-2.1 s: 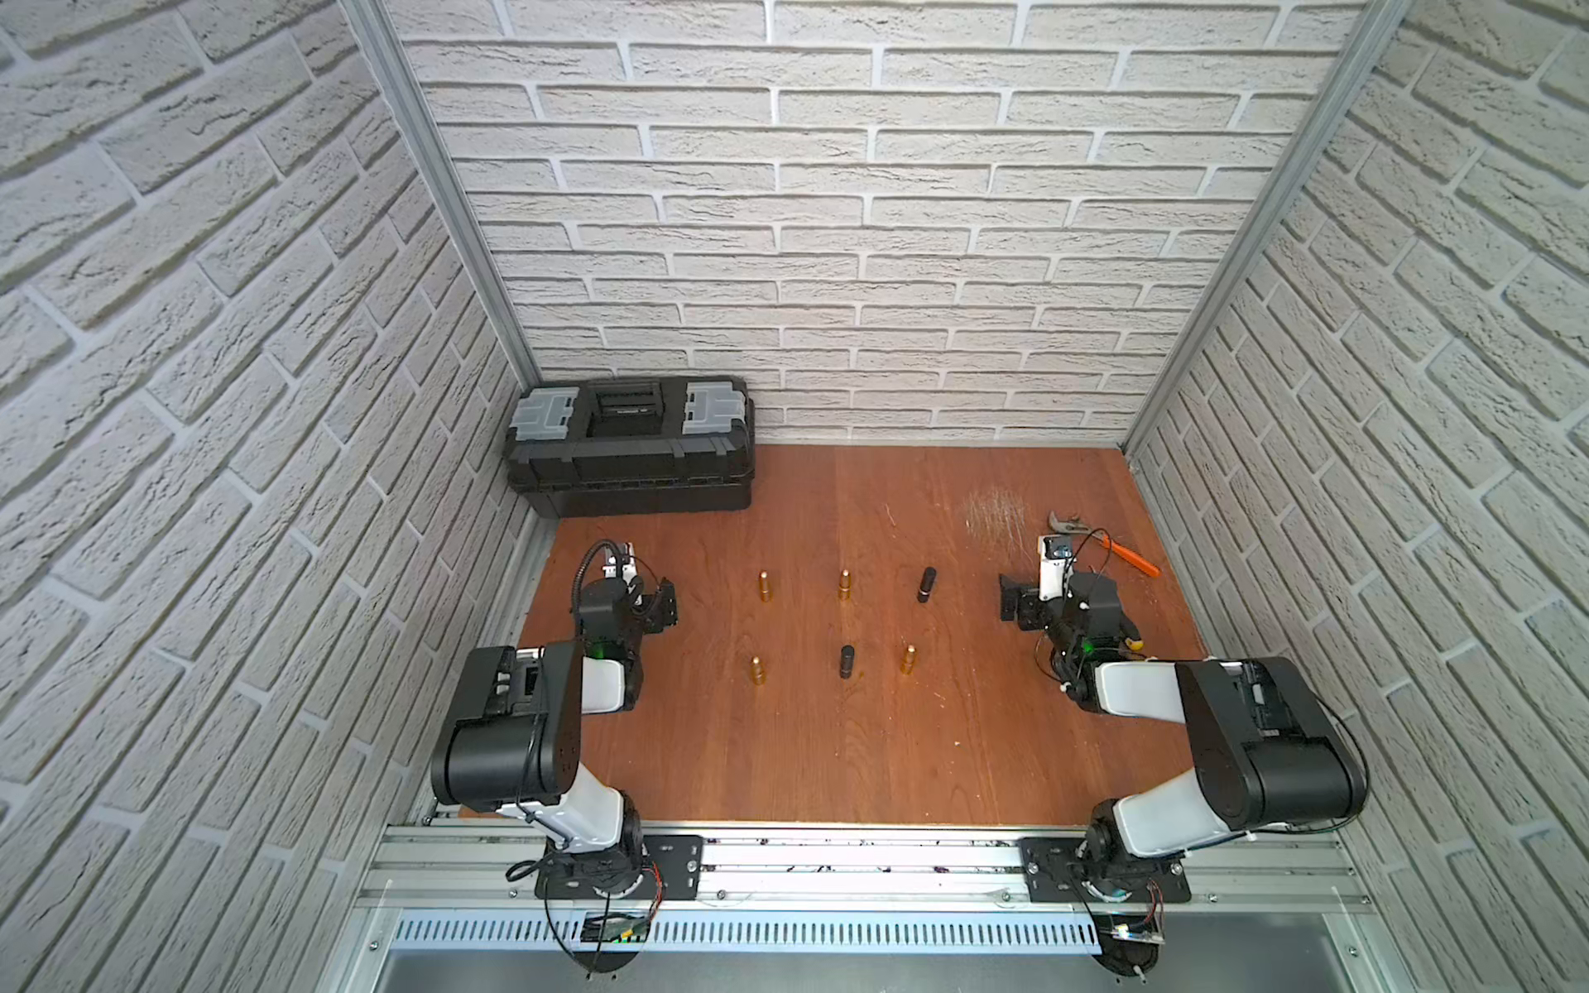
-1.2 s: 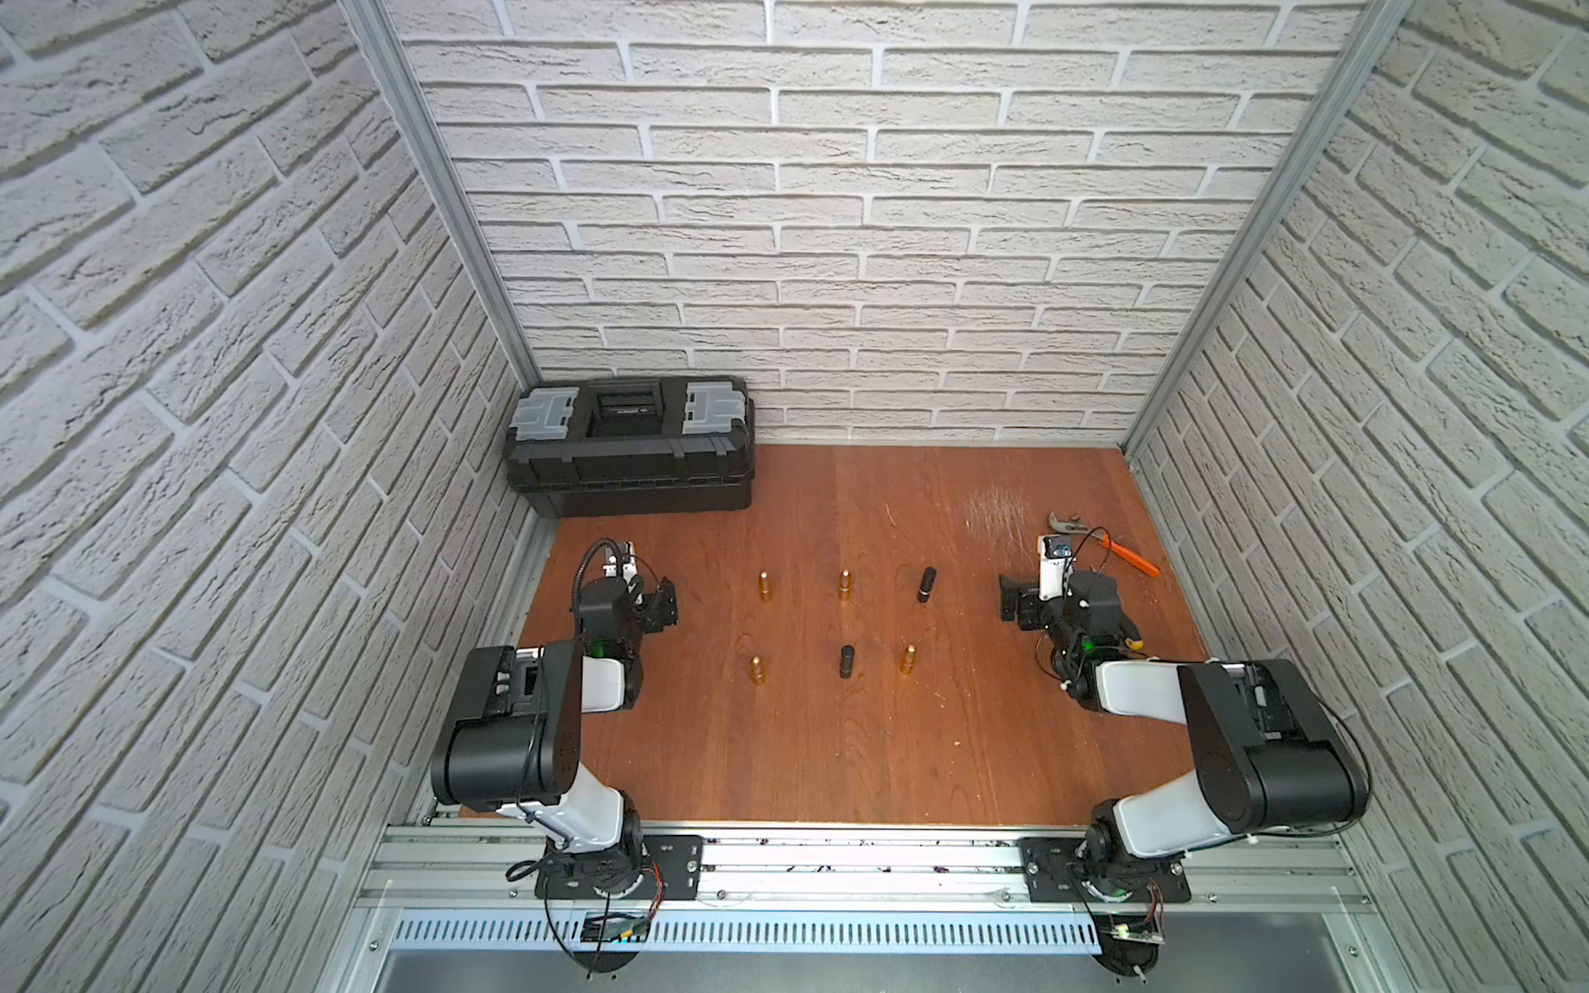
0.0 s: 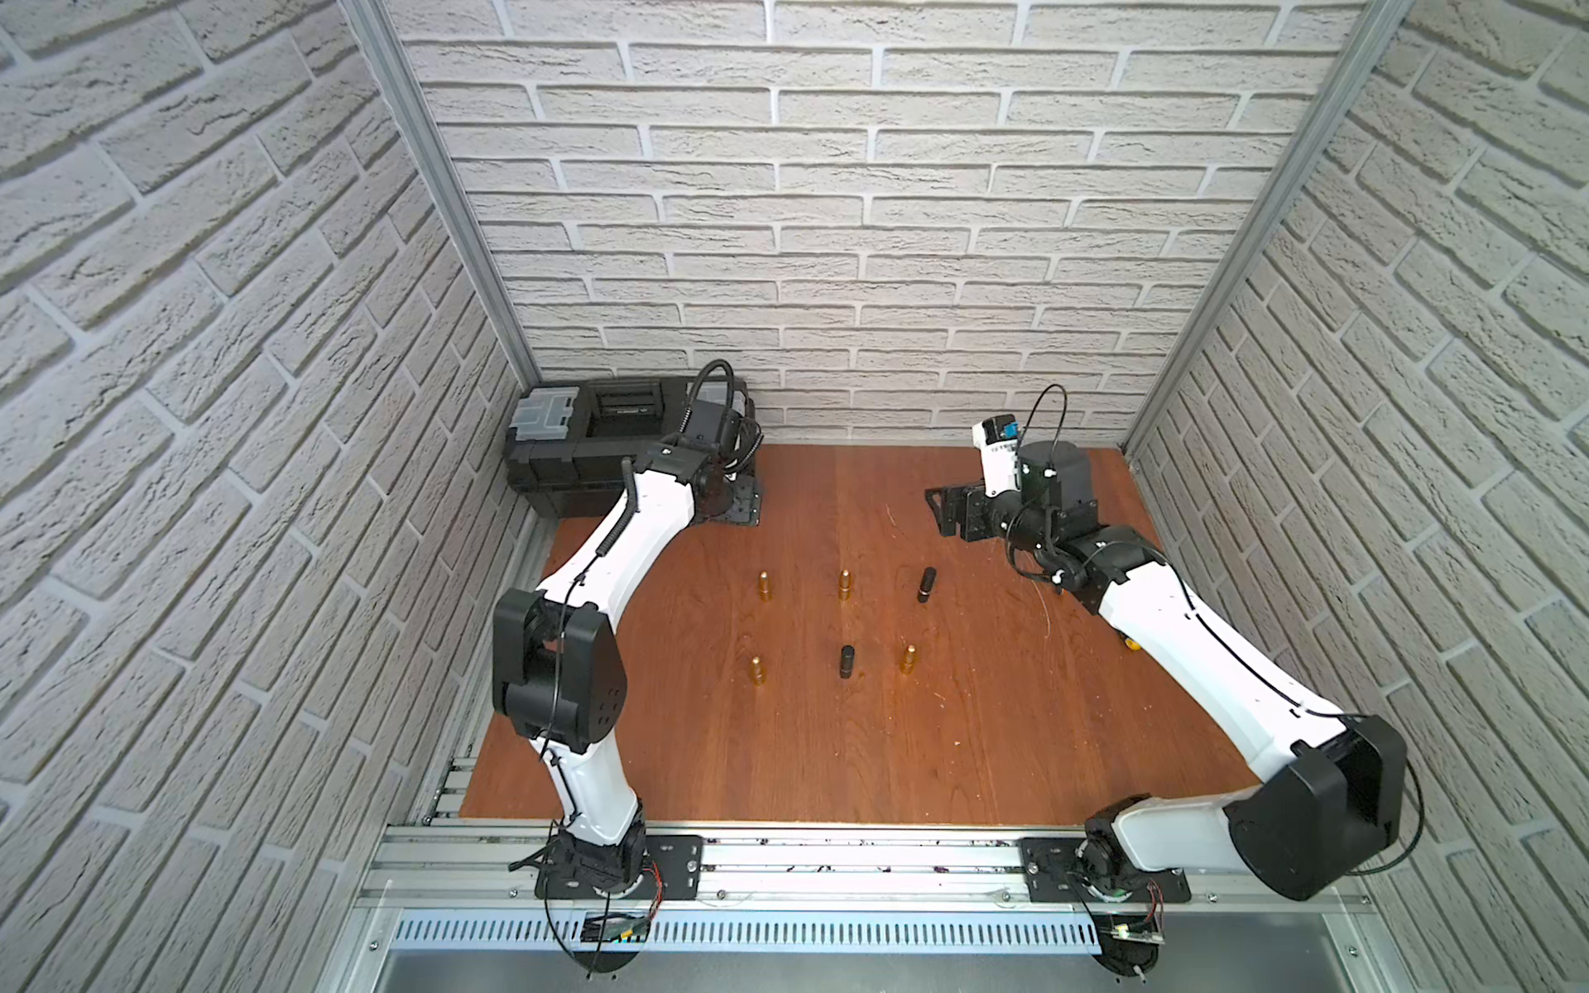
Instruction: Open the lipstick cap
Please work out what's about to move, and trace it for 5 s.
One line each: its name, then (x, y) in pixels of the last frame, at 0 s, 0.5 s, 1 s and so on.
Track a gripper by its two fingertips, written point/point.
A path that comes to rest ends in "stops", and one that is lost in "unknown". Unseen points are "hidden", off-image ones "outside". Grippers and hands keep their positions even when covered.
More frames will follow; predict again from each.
short gold lipstick cap: (765, 578) (765, 578) (765, 578) (765, 578) (766, 575) (768, 568) (771, 563) (773, 561) (775, 559) (759, 548) (735, 531)
gold lipstick tube: (765, 588) (765, 588) (765, 588) (765, 588) (768, 585) (777, 578) (783, 573) (785, 571) (787, 568) (798, 560) (820, 546)
robot's left gripper: (704, 507)/(750, 506) (749, 561)/(781, 563) (754, 577)/(776, 579) (759, 581)/(771, 582) (757, 581)/(766, 582) (759, 543)/(768, 540) (773, 560)/(780, 556) (775, 558)/(782, 553) (773, 559)/(780, 554) (766, 555)/(772, 548) (733, 542)/(741, 537)
robot's right gripper: (930, 491)/(980, 483) (920, 518)/(961, 503) (893, 538)/(934, 521) (888, 542)/(928, 524) (882, 548)/(919, 529) (820, 582)/(848, 553) (781, 592)/(797, 566) (782, 582)/(793, 563) (787, 584)/(791, 576) (785, 577)/(790, 569) (822, 568)/(827, 561)

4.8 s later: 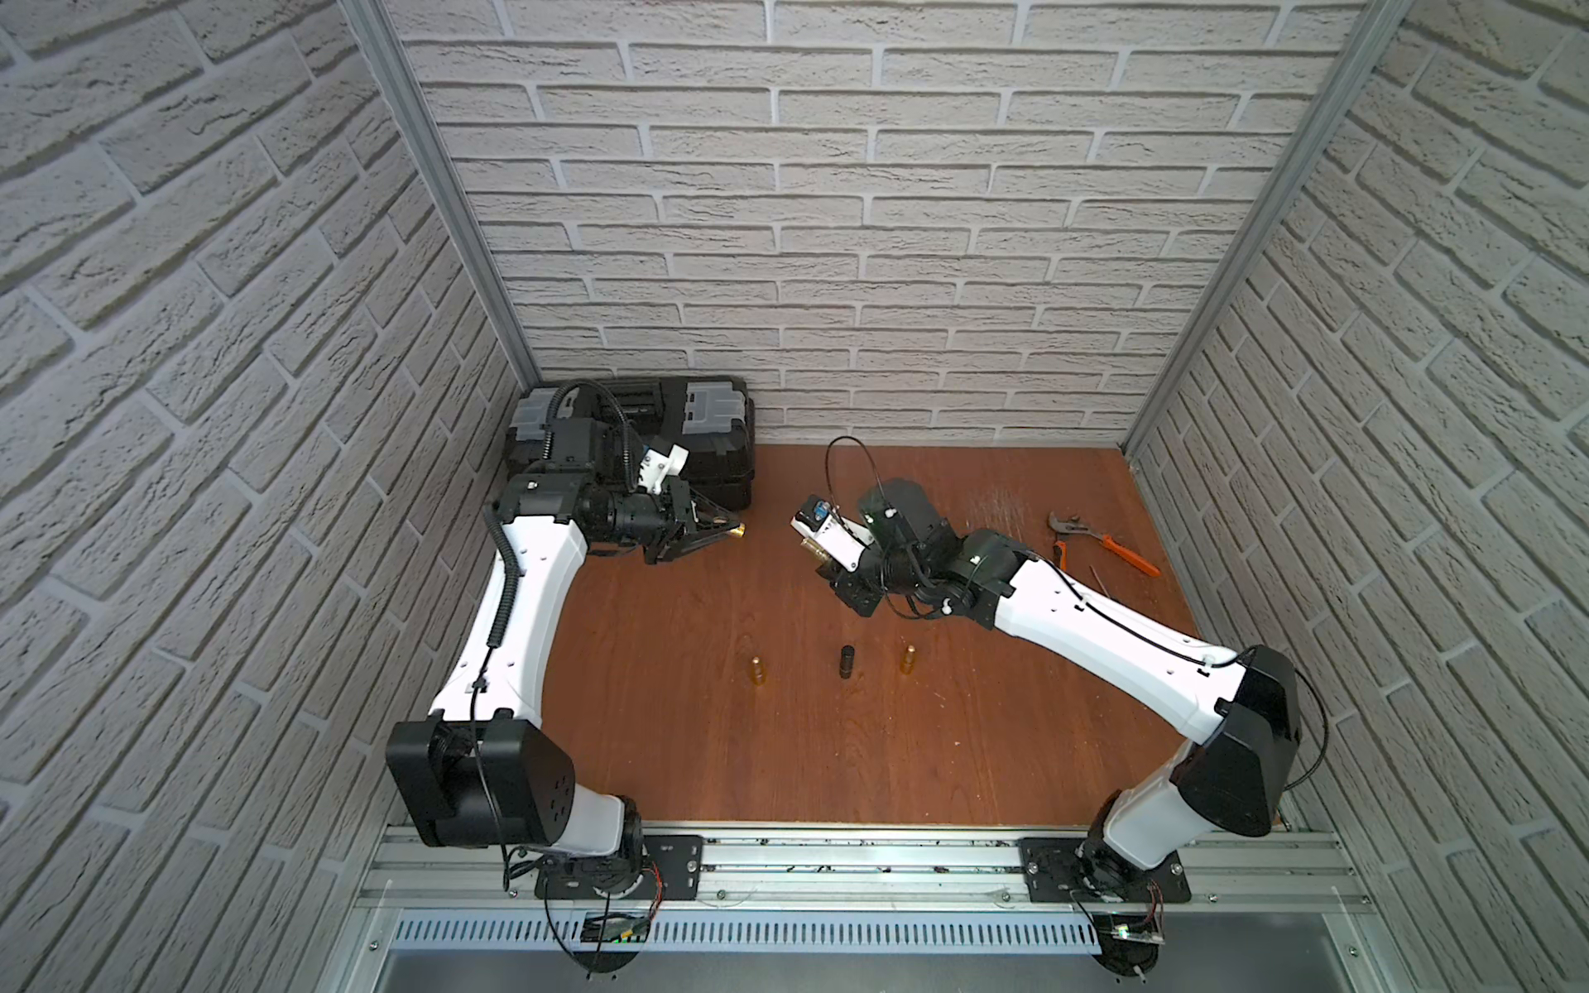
short gold lipstick cap: (735, 531) hidden (740, 578) stops
robot's left gripper: (732, 529)/(737, 522) (742, 569)/(751, 568) (735, 580)/(744, 579) (735, 580)/(748, 579) (721, 573)/(752, 570) (763, 533)/(790, 514) (794, 554)/(816, 539) (798, 554)/(806, 548) stops

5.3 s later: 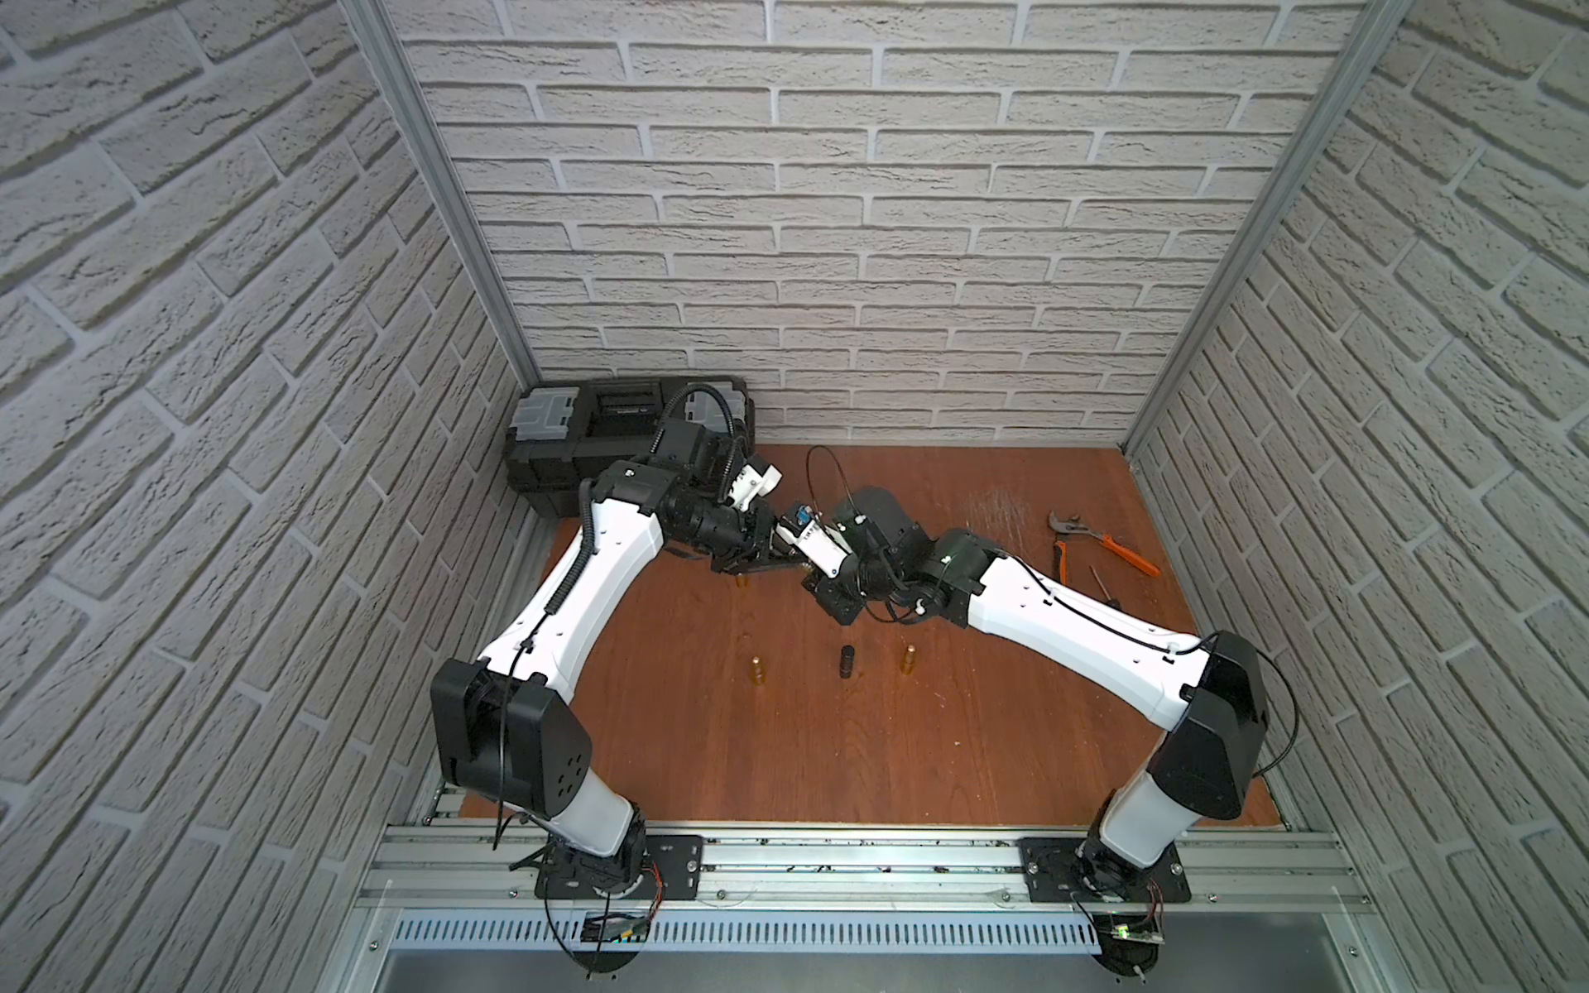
robot's left gripper: (796, 560)/(802, 556) (793, 551)/(800, 548) (820, 549)/(826, 545) (779, 539)/(786, 536) (768, 552)/(776, 551) (777, 552)/(784, 551) (788, 548)/(796, 548) (785, 564)/(792, 564) (783, 570)/(796, 571) (773, 561)/(802, 564) (817, 532)/(848, 536)
robot's right gripper: (806, 583)/(811, 576) (809, 573)/(815, 565) (837, 576)/(845, 567) (845, 560)/(870, 533) (845, 569)/(895, 517) (883, 549)/(944, 507) (916, 522)/(979, 500) stops

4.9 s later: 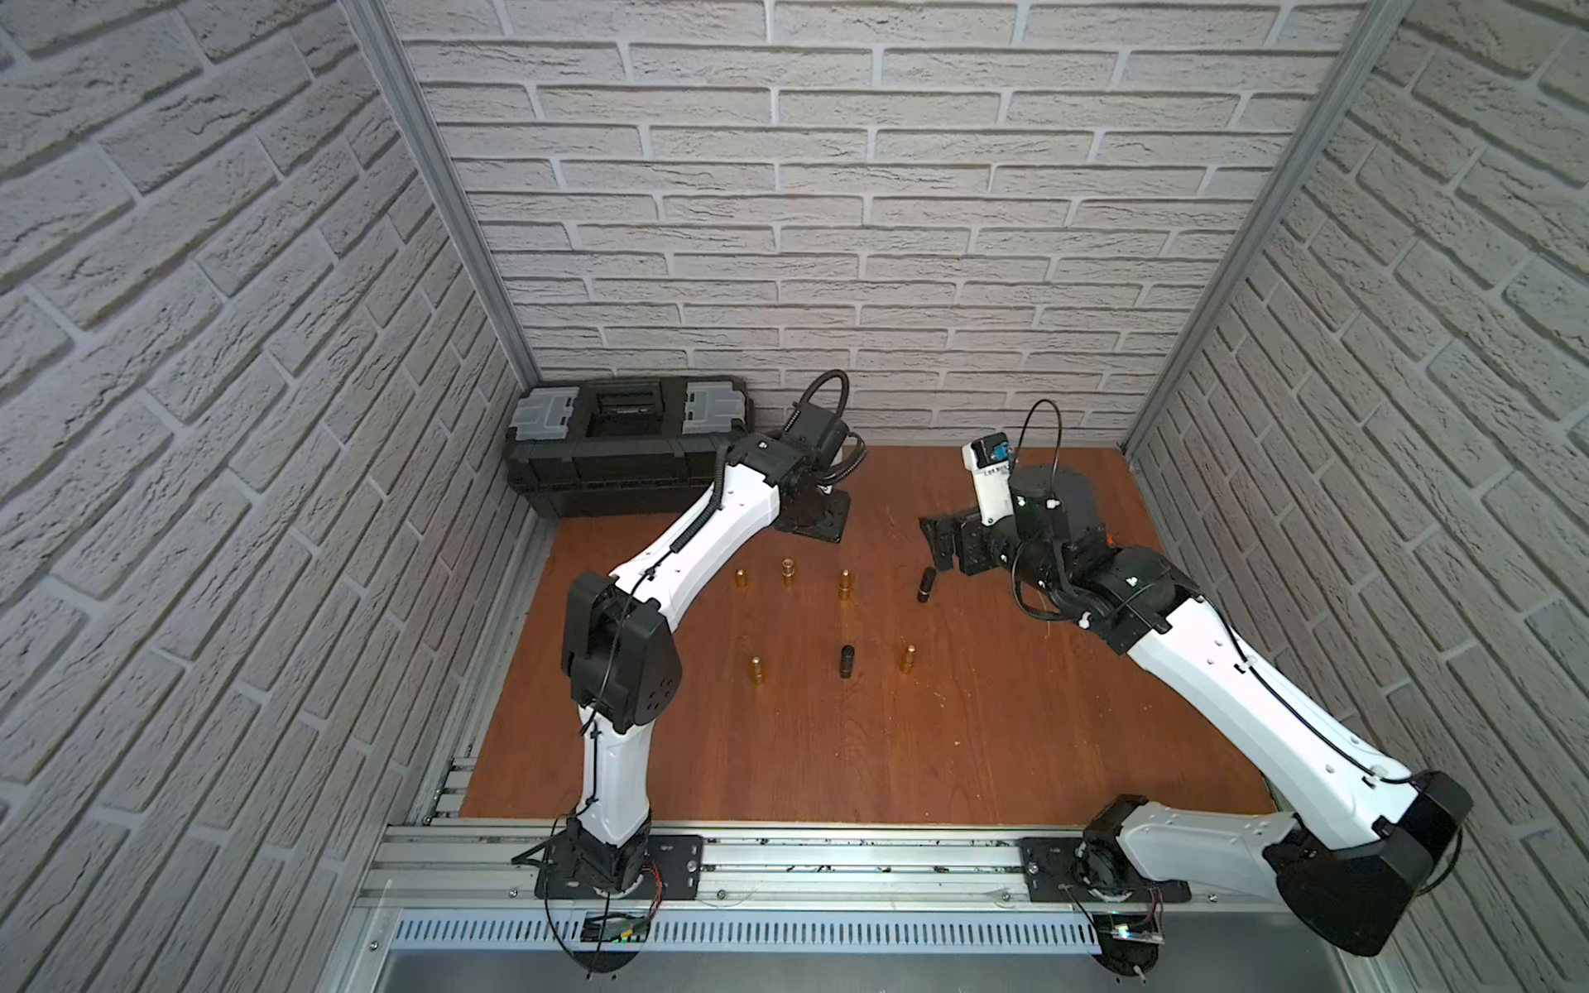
short gold lipstick cap: (844, 578) (844, 578) (844, 578) (844, 578) (844, 578) (844, 578) (844, 578) (843, 569) (833, 541) stops
gold lipstick tube: (844, 588) (844, 588) (844, 588) (844, 588) (844, 588) (844, 588) (844, 588) (843, 579) (838, 549) stops
robot's left gripper: (808, 525)/(839, 528) (825, 561)/(854, 566) (833, 571)/(858, 575) (843, 571)/(866, 576) (846, 574)/(868, 578) (838, 577)/(862, 583) (839, 580)/(853, 583) (839, 575)/(848, 577) (827, 535)/(837, 534) (832, 548)/(840, 544) (834, 551)/(841, 547)
robot's right gripper: (923, 520)/(986, 502) (932, 519)/(996, 500) (931, 531)/(994, 512) (930, 541)/(993, 522) (930, 542)/(993, 523) (930, 542)/(992, 524) (926, 545)/(987, 526) (924, 551)/(976, 532) (906, 559)/(951, 532) (864, 585)/(897, 549) (849, 586)/(877, 552)

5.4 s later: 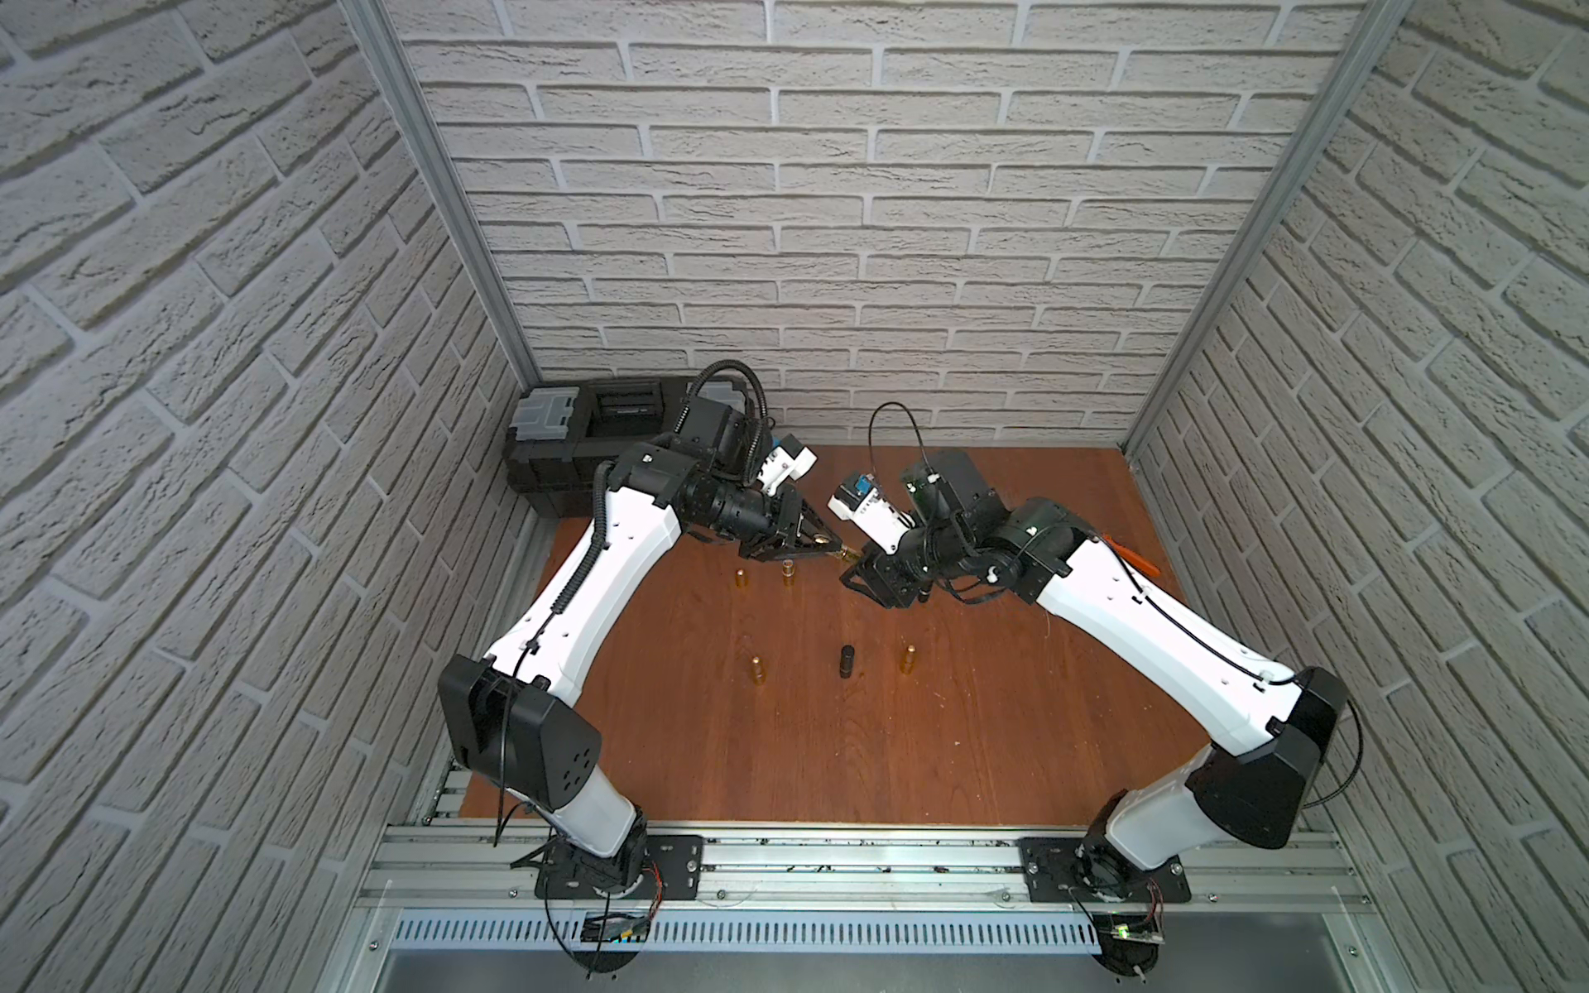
short gold lipstick cap: (837, 546) (830, 546) (833, 544) (834, 544) (822, 534) (797, 511) hidden hidden hidden hidden hidden
gold lipstick tube: (849, 556) (842, 558) (847, 555) (847, 554) (839, 546) (864, 541) (905, 531) (918, 537) (919, 543) (919, 544) (906, 551)
robot's left gripper: (830, 548)/(837, 543) (827, 546)/(834, 542) (832, 548)/(838, 543) (832, 543)/(839, 538) (820, 534)/(826, 529) (794, 511)/(802, 506) (815, 552)/(824, 552) (829, 566)/(837, 568) (823, 580)/(832, 581) (816, 580)/(839, 585) (818, 516)/(845, 513)
robot's right gripper: (843, 582)/(863, 556) (849, 577)/(855, 568) (847, 576)/(861, 559) (846, 572)/(851, 565) (843, 563)/(849, 555) (870, 565)/(876, 557) (917, 553)/(924, 545) (922, 562)/(930, 555) (924, 567)/(931, 560) stops

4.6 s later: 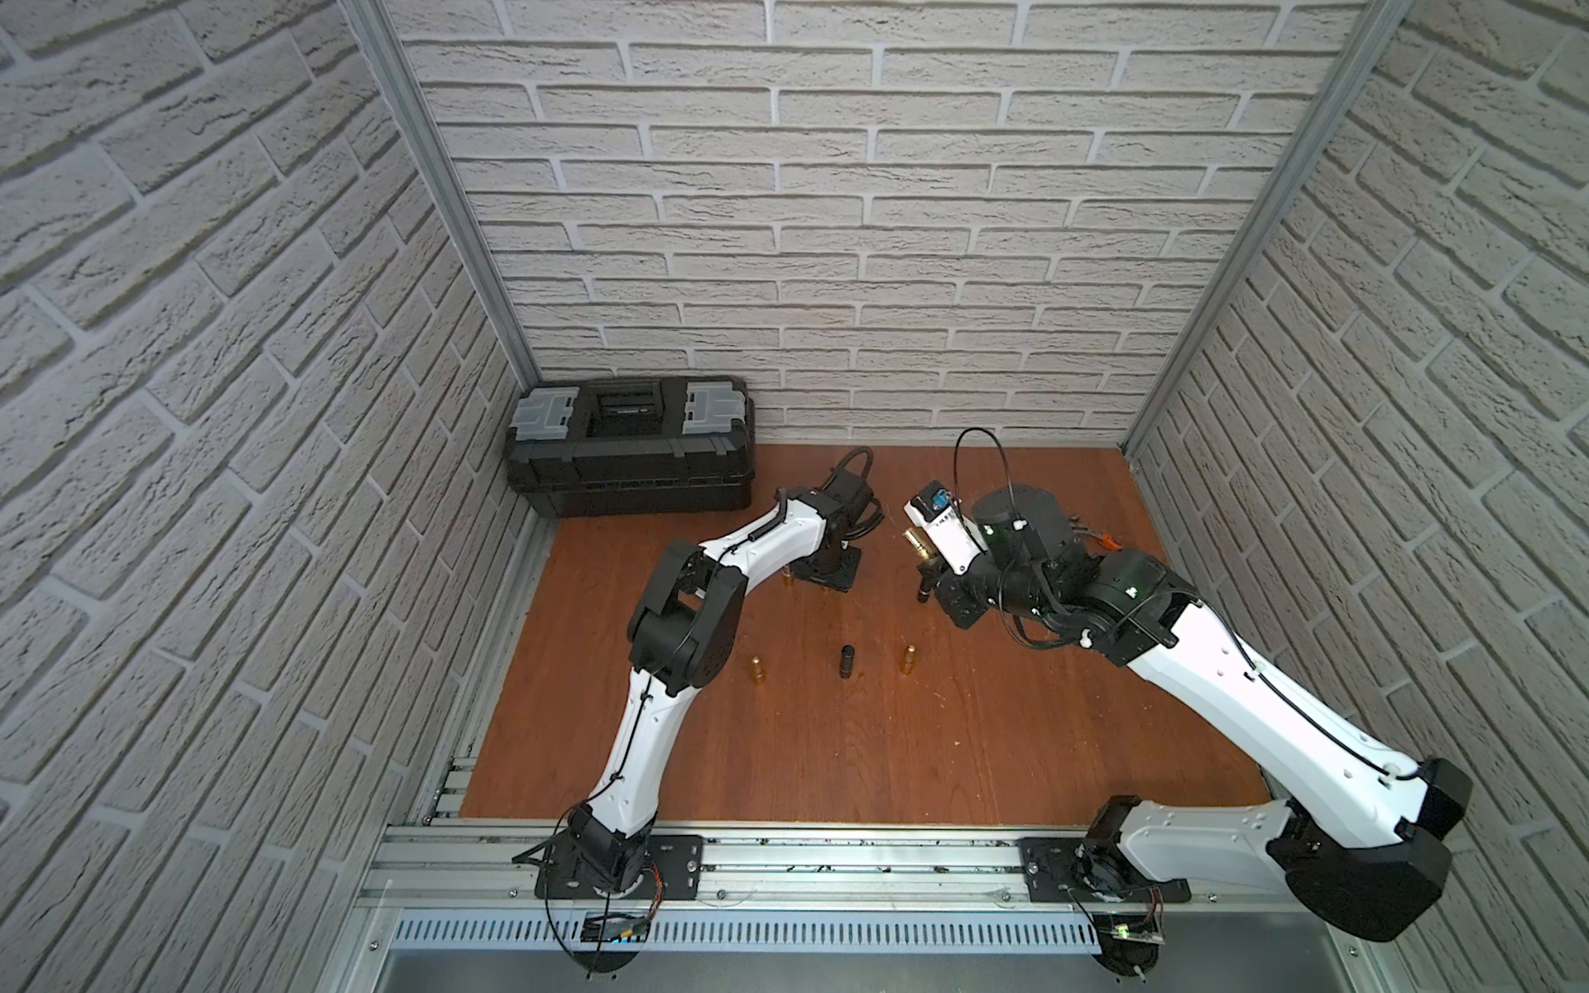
gold lipstick tube: (919, 544) (903, 553) (880, 552) (867, 549) (865, 551) (862, 554) (862, 552) (854, 547) (839, 544) hidden hidden
robot's left gripper: (817, 577)/(842, 582) (805, 502)/(833, 494) (822, 539)/(846, 526) (832, 545)/(854, 532) (849, 545)/(864, 537) (854, 543)/(860, 540) (856, 542)/(862, 539) (842, 531)/(849, 528) (841, 534)/(849, 534) (864, 556)/(871, 558) (860, 562)/(869, 565)
robot's right gripper: (922, 569)/(930, 562) (916, 577)/(923, 570) (882, 573)/(889, 567) (872, 575)/(879, 568) (868, 572)/(875, 566) (866, 574)/(872, 568) (863, 575)/(876, 562) (872, 567)/(887, 553) (930, 557)/(947, 542) (946, 565)/(964, 551) (946, 567)/(964, 554)

